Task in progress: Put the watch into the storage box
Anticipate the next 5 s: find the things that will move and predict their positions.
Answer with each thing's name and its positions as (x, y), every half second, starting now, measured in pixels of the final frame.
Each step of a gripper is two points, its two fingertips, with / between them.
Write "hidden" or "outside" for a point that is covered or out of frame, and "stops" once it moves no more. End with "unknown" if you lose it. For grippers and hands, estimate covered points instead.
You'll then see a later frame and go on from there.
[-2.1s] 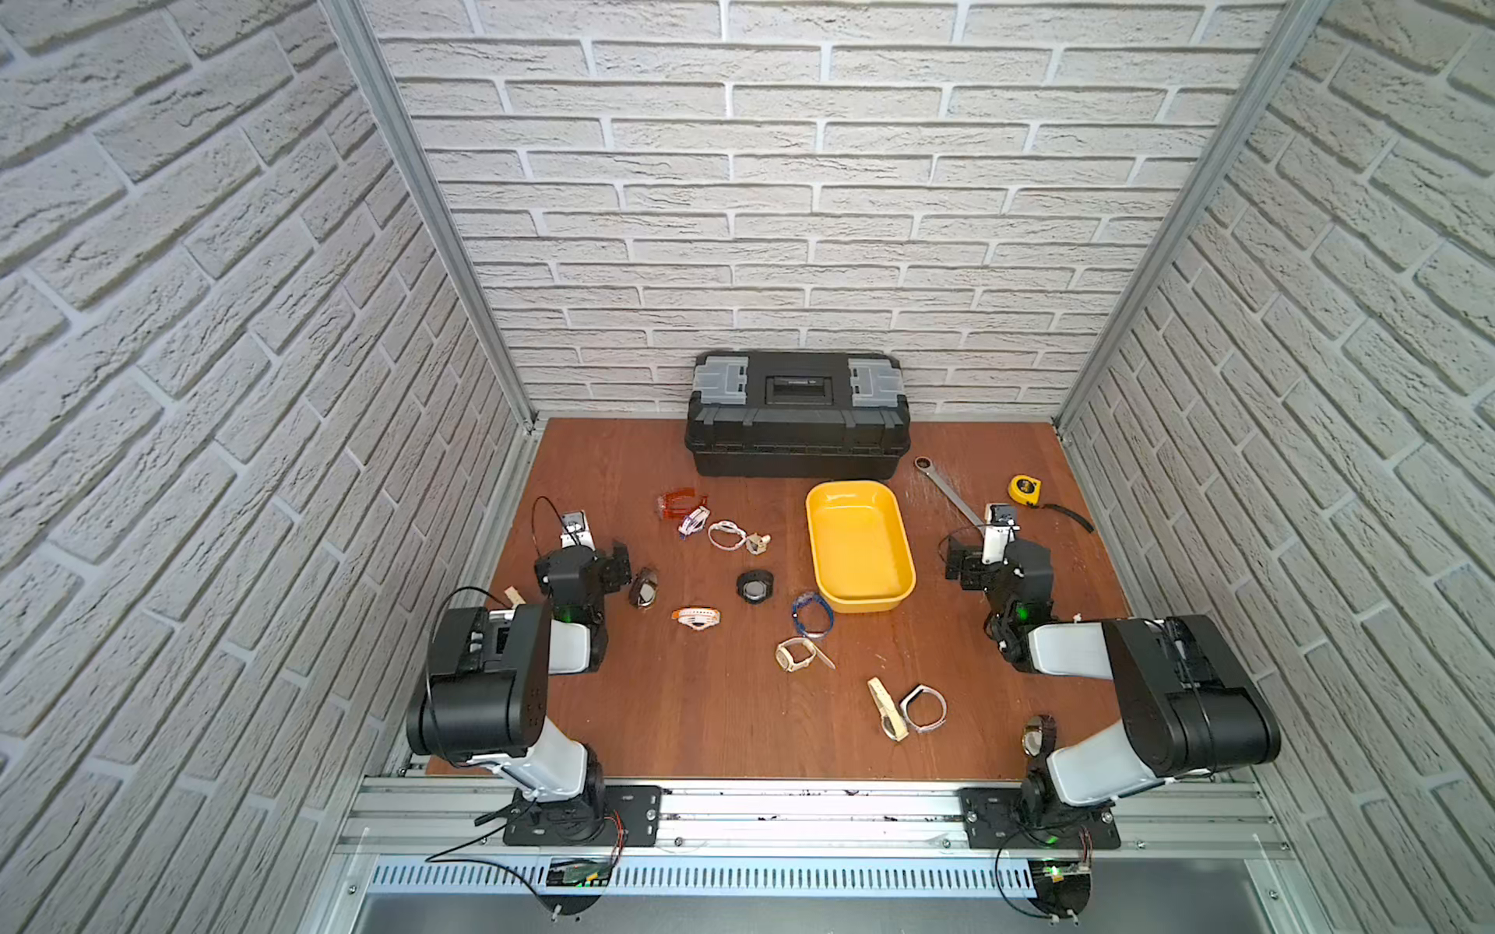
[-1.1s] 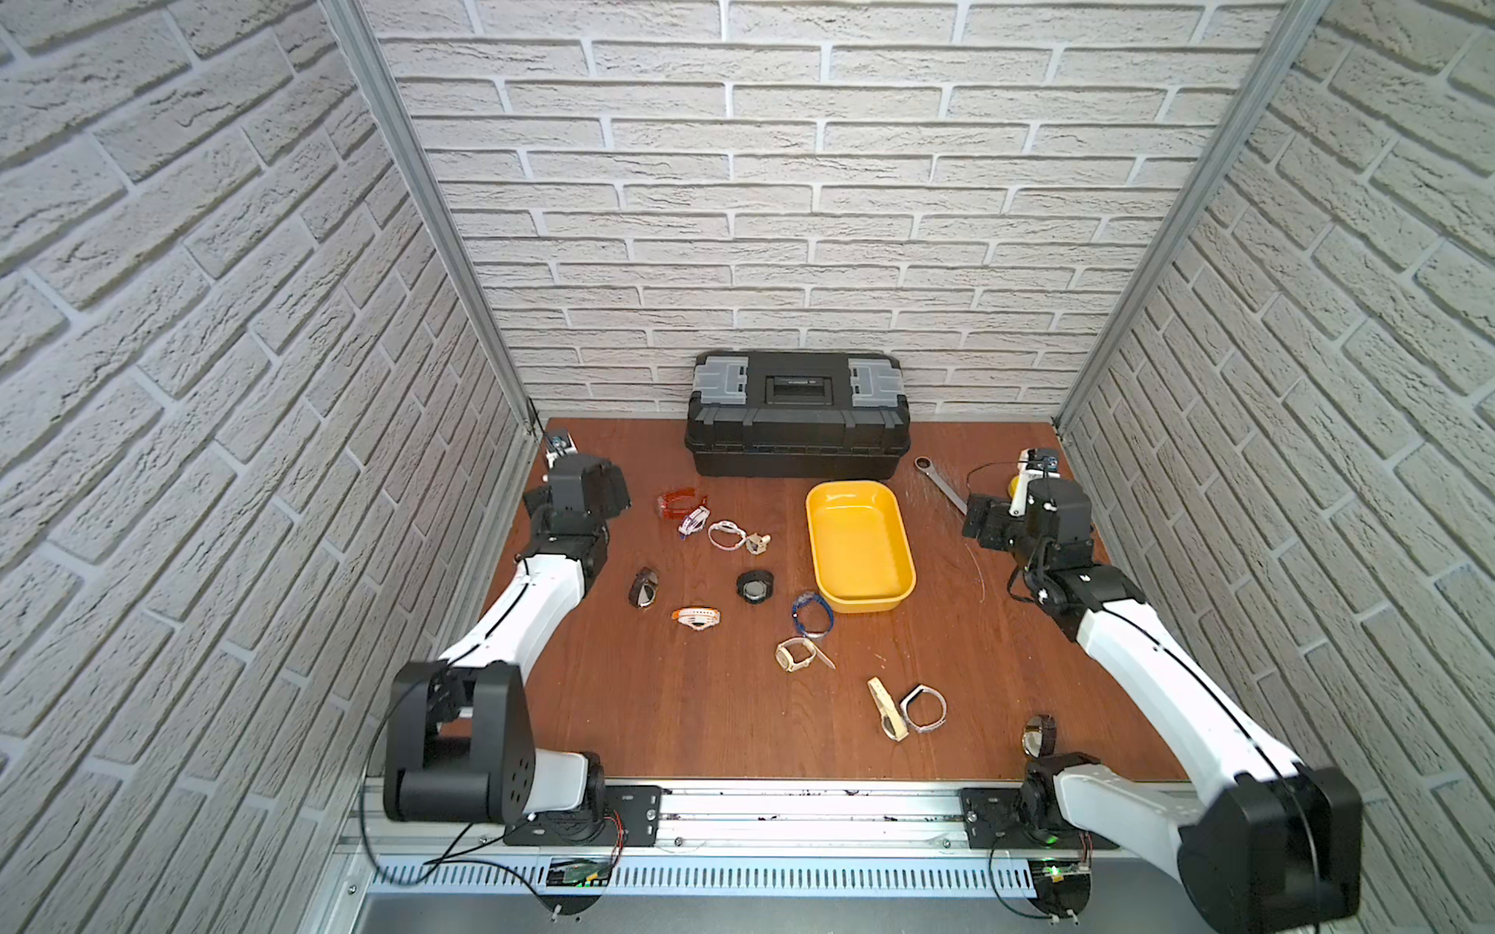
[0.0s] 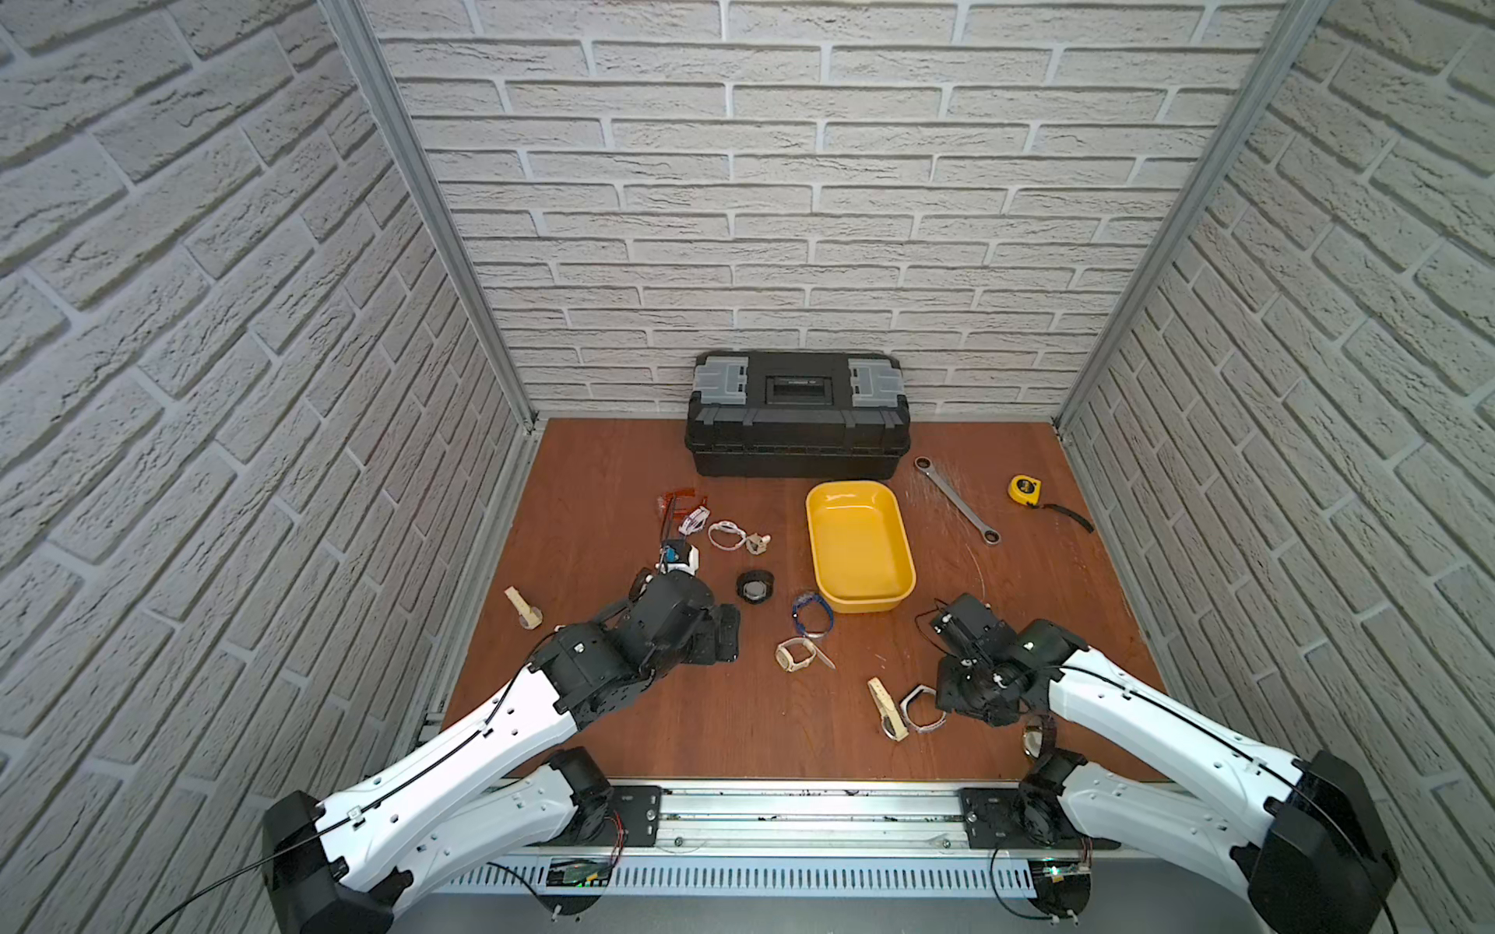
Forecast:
white band watch with dark face: (923, 708) (923, 708) (920, 672) (861, 574) (840, 570) stops
cream strap watch: (888, 710) (888, 710) (888, 710) (888, 710) (888, 710) (888, 710) (888, 710) (888, 710) (890, 709) (892, 675) (887, 569)
robot's left gripper: (676, 617)/(738, 618) (672, 620)/(734, 621) (660, 616)/(721, 613) (644, 611)/(705, 605) (651, 612)/(711, 607) (689, 621)/(748, 624) (708, 622)/(765, 626) (707, 631)/(763, 635) (706, 633)/(761, 638) (719, 641)/(769, 655) (722, 643)/(771, 664)
robot's right gripper: (939, 697)/(973, 705) (936, 701)/(952, 705) (941, 670)/(944, 670) (886, 565)/(888, 565) (852, 562)/(859, 561) (855, 550)/(885, 548) (891, 702)/(923, 699) (873, 699)/(895, 696) (878, 700)/(882, 700) (883, 665)/(885, 665) (864, 547)/(867, 547)

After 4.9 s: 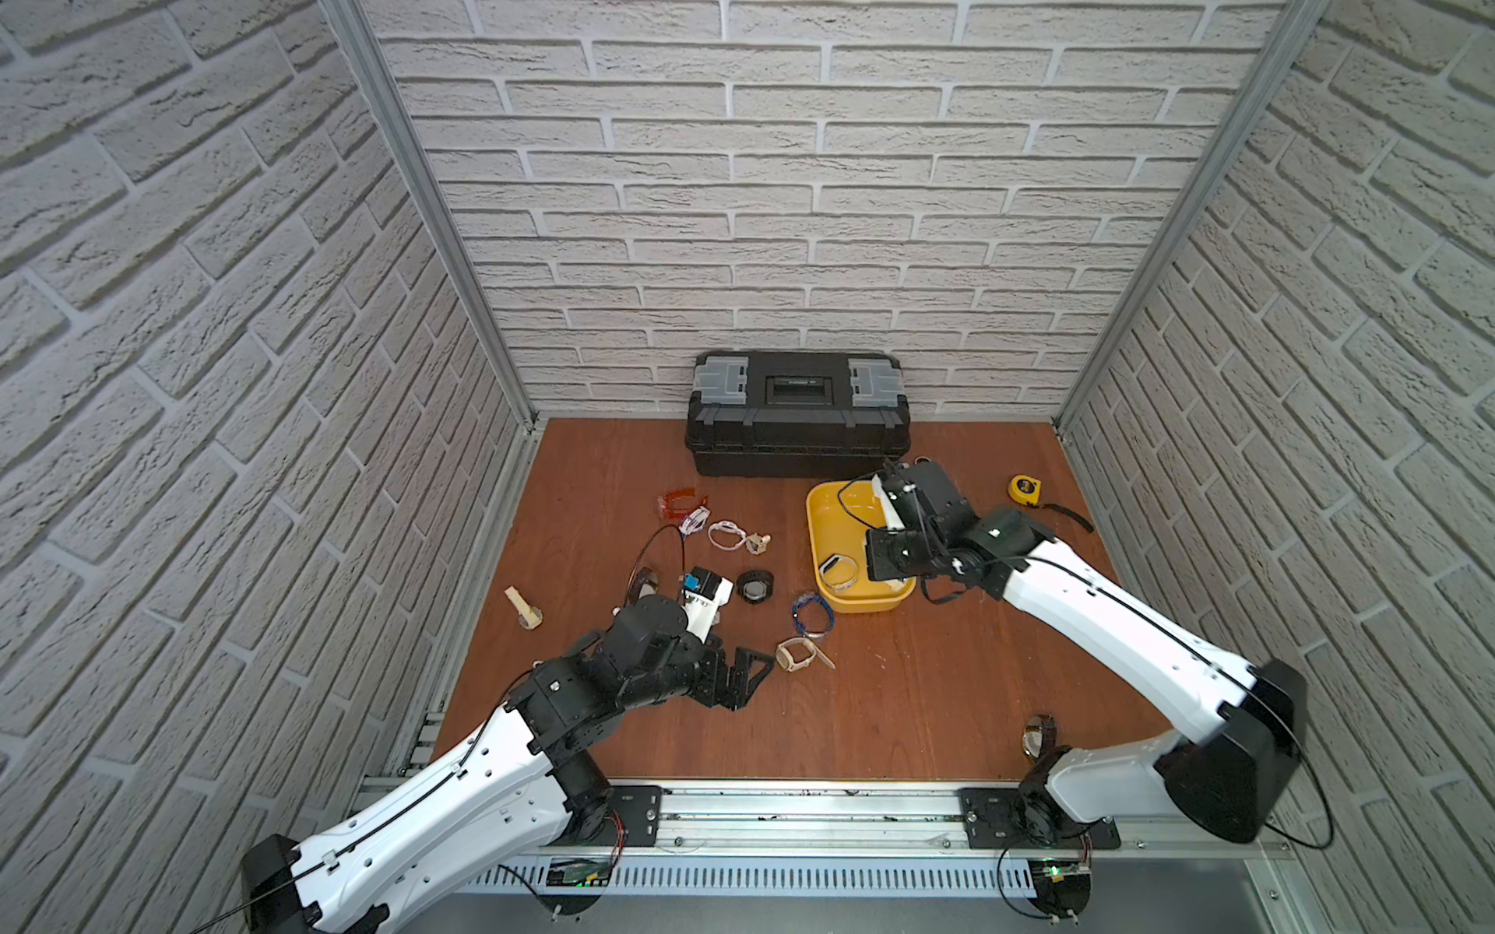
cream strap watch: (890, 570) (869, 563) (872, 568) (874, 570) (874, 570) (874, 570) (874, 570) (874, 570) (872, 568) (867, 565) (857, 563)
black watch: (755, 584) (755, 584) (755, 584) hidden hidden hidden (779, 563) (836, 502) (844, 518) (841, 528) (841, 532)
robot's left gripper: (724, 644)/(772, 665) (711, 641)/(764, 658) (694, 625)/(751, 629) (702, 600)/(751, 612) (723, 583)/(756, 598) (741, 578)/(749, 583) (753, 565)/(759, 567) (821, 510)/(827, 511) (830, 531)/(836, 532) (829, 536)/(851, 535) (824, 525)/(861, 522)
robot's right gripper: (870, 553)/(873, 553) (854, 548)/(857, 548) (847, 561)/(870, 555) (847, 551)/(899, 543) (864, 646)/(903, 631) (866, 651)/(904, 635) (860, 630)/(901, 619) (881, 588)/(926, 583) stops

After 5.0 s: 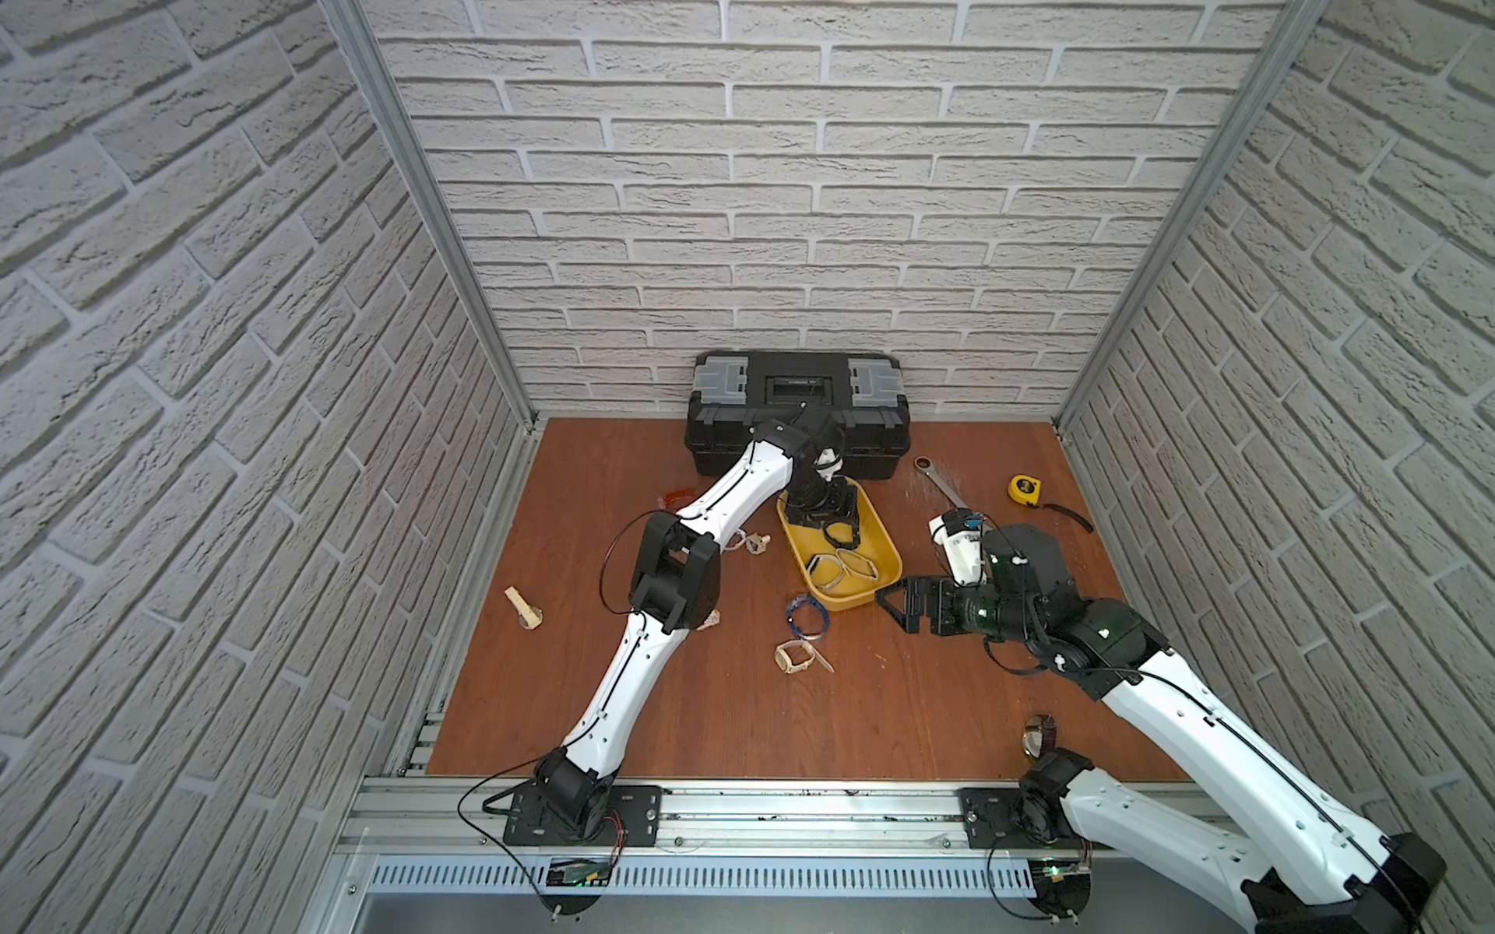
beige square watch: (799, 654) (799, 654) (799, 654) (799, 654) (799, 654) (804, 659) (813, 629) (811, 552) (814, 528) stops
robot's left gripper: (824, 525)/(861, 522) (748, 494)/(806, 504) (702, 615)/(760, 641) (688, 615)/(747, 639) (681, 614)/(740, 636) (669, 611)/(731, 630) (653, 606)/(717, 622) (670, 601)/(733, 618) (677, 601)/(740, 618) (664, 600)/(726, 604) (713, 614)/(767, 610)
robot's right gripper: (878, 595)/(927, 593) (839, 636)/(883, 632) (806, 673)/(844, 665) (797, 655)/(828, 647) (806, 654)/(818, 651) (809, 658)/(812, 657) (841, 606)/(844, 606) (836, 525)/(839, 525) (820, 531)/(823, 531) (813, 530)/(844, 533) (853, 566)/(897, 562)

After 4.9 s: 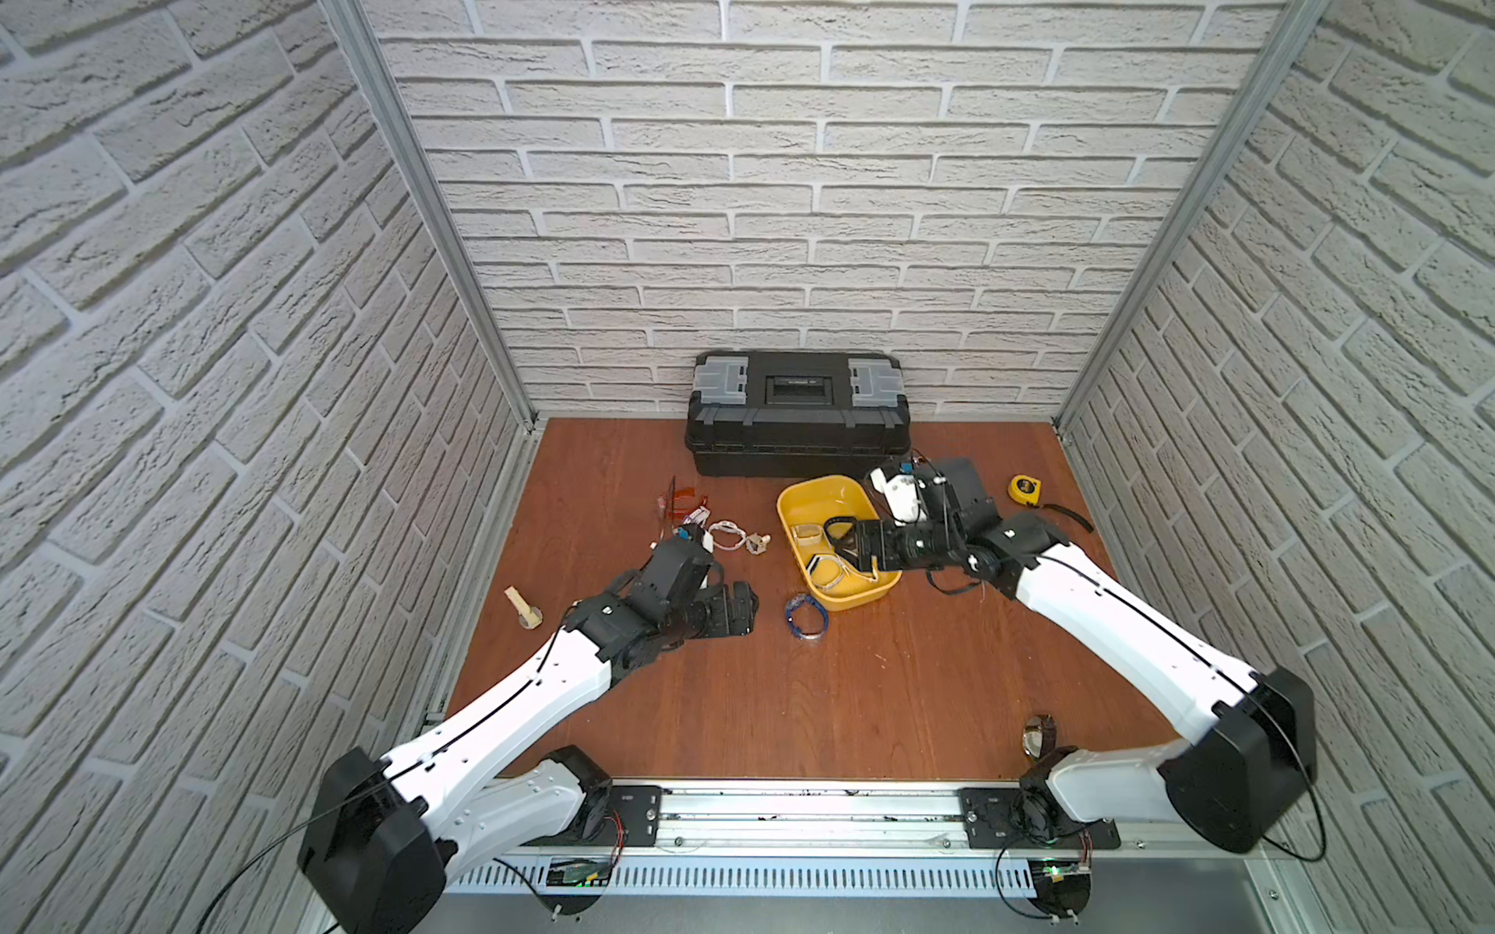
blue watch: (806, 616) (806, 616) (806, 616) (804, 618) (794, 616) (778, 623) (790, 518) (809, 495) (820, 503) stops
robot's left gripper: (701, 608)/(756, 604) (743, 625)/(789, 622) (759, 627)/(798, 624) (755, 629)/(792, 626) (771, 616)/(785, 615) (758, 624)/(762, 624) (771, 518)/(775, 518) (792, 495)/(796, 496) (811, 501)/(815, 502) (804, 511)/(819, 514) (781, 488)/(824, 493)
robot's right gripper: (837, 547)/(877, 545) (888, 566)/(931, 573) (875, 572)/(909, 579) (854, 585)/(885, 591) (863, 586)/(897, 594) (872, 583)/(907, 592) (889, 561)/(923, 574) (862, 587)/(895, 597) (860, 595)/(893, 604) (874, 597)/(909, 606) (872, 583)/(907, 592)

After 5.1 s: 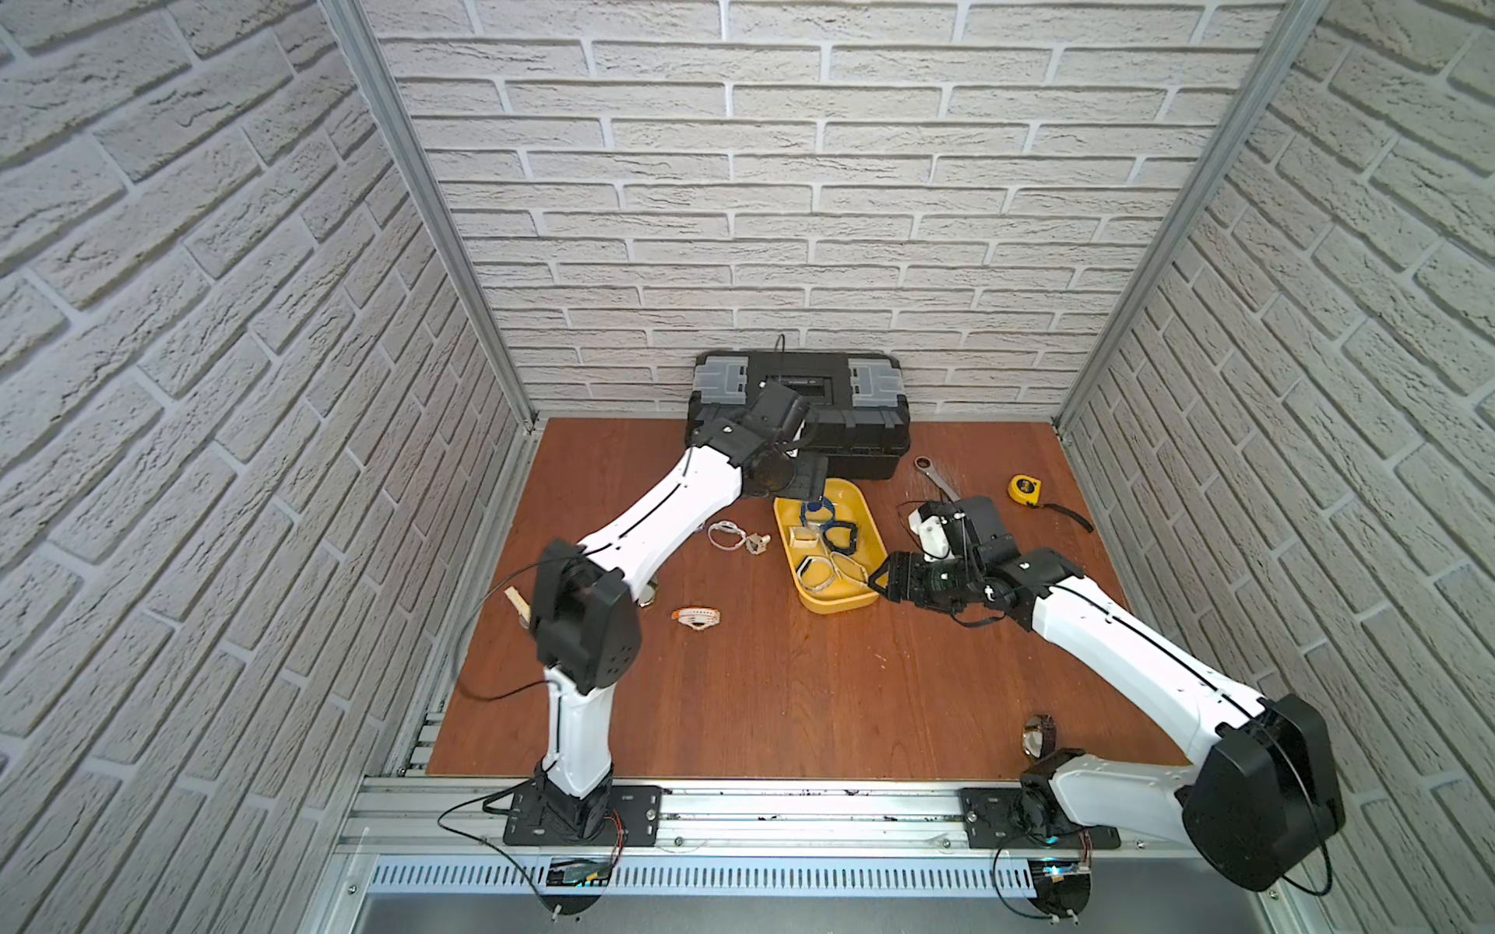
white and orange watch: (696, 616) (696, 616) (696, 616) (696, 616) (696, 616) (694, 616) (699, 613) hidden hidden (824, 583) (831, 597)
robot's left gripper: (774, 481)/(822, 485) (676, 584)/(735, 581) (645, 637)/(701, 623) (681, 648)/(716, 618) (688, 630)/(708, 600) (695, 610)/(708, 589) (707, 596)/(708, 594) (751, 549)/(754, 548) (824, 556)/(827, 557) (842, 585)/(844, 586) (812, 549)/(853, 571)
robot's right gripper: (869, 582)/(904, 591) (799, 560)/(833, 562) (735, 625)/(765, 616) (775, 622)/(813, 605) (821, 582)/(864, 571) (833, 576)/(875, 567) (839, 577)/(881, 570) (852, 598)/(891, 583) (876, 618)/(916, 596) stops

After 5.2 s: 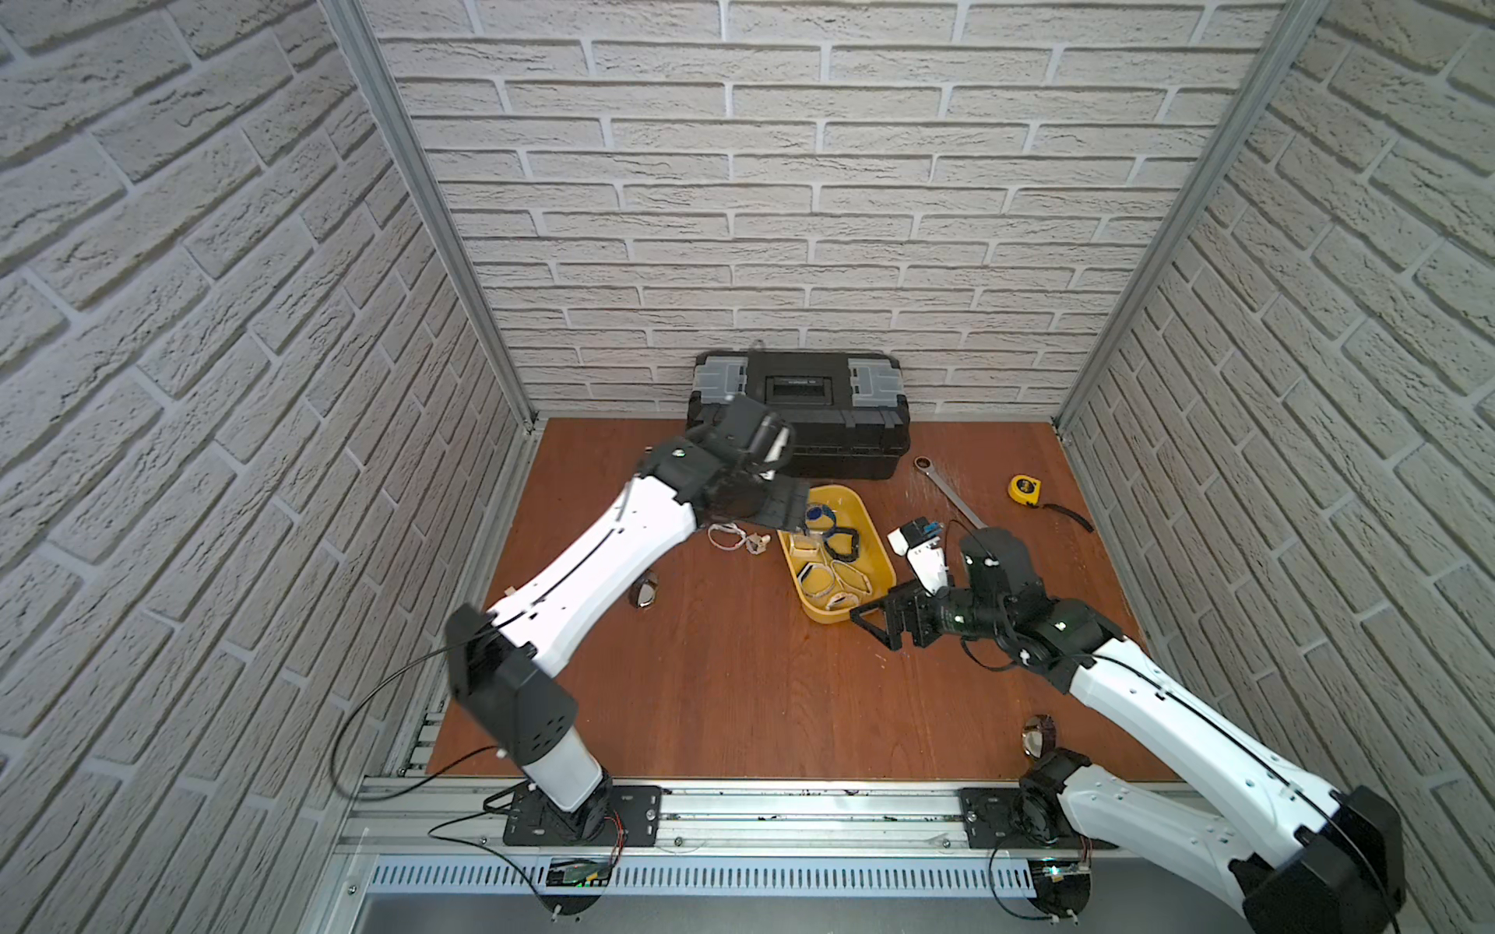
dark brown watch: (642, 588) (642, 588) (642, 588) hidden hidden (654, 581) (654, 581) (655, 580) (731, 550) hidden hidden
robot's left gripper: (747, 500)/(803, 511) (605, 588)/(661, 568) (617, 601)/(655, 589) (643, 592)/(646, 592) (635, 578)/(654, 575) (636, 574)/(666, 565) (650, 577)/(663, 573) (653, 578)/(662, 576) (697, 529)/(705, 531) (819, 528)/(825, 534) (831, 568)/(835, 574)
robot's right gripper: (851, 616)/(887, 596) (731, 612)/(764, 585) (716, 624)/(750, 596) (729, 638)/(765, 610) (745, 642)/(782, 612) (747, 644)/(783, 614) (747, 644)/(783, 614) (747, 644)/(784, 613) (826, 597)/(869, 585) (928, 586)/(972, 611) (940, 583)/(982, 609)

